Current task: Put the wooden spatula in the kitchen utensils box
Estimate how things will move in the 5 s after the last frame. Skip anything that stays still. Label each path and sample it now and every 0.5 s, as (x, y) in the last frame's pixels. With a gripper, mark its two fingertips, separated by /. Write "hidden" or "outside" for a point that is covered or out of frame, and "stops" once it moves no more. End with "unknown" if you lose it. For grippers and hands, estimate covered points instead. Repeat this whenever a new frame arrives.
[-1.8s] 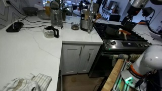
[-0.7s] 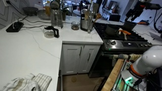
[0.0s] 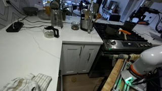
wooden spatula: (125, 35) (125, 35) (125, 35) (125, 35) (125, 35) (125, 35) (125, 35) (125, 35) (125, 35) (125, 34) (127, 31)
gripper: (136, 24)/(129, 22) (134, 25)/(127, 24) (135, 27)/(128, 25) (137, 33)/(130, 30) (135, 34)/(129, 31) (132, 35)/(126, 33) (131, 37)/(125, 35) (129, 37)/(125, 35) (127, 37)/(124, 35) (126, 36)/(124, 36) (129, 32)/(127, 32)

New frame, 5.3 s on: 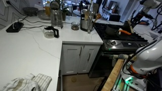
wooden spatula: (131, 26) (127, 22) (124, 19) (120, 15) (112, 9) (104, 6) (101, 8) (100, 9) (98, 10) (97, 11) (96, 11)
gripper: (131, 27)/(130, 26) (127, 20)/(126, 19) (121, 18)/(120, 18) (121, 18)/(120, 17) (111, 10)/(110, 9) (105, 5)/(103, 5) (100, 8)/(99, 8) (99, 11)/(98, 11) (98, 12)/(97, 12) (97, 11)/(96, 11) (95, 13)/(95, 13)

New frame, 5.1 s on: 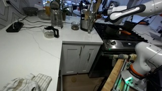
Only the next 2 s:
wooden spatula: (96, 11) (94, 12) (92, 14) (91, 15) (91, 15)
gripper: (95, 14)/(94, 14) (96, 15)/(94, 16) (96, 13)/(93, 13) (100, 11)/(96, 13) (107, 13)/(103, 16)

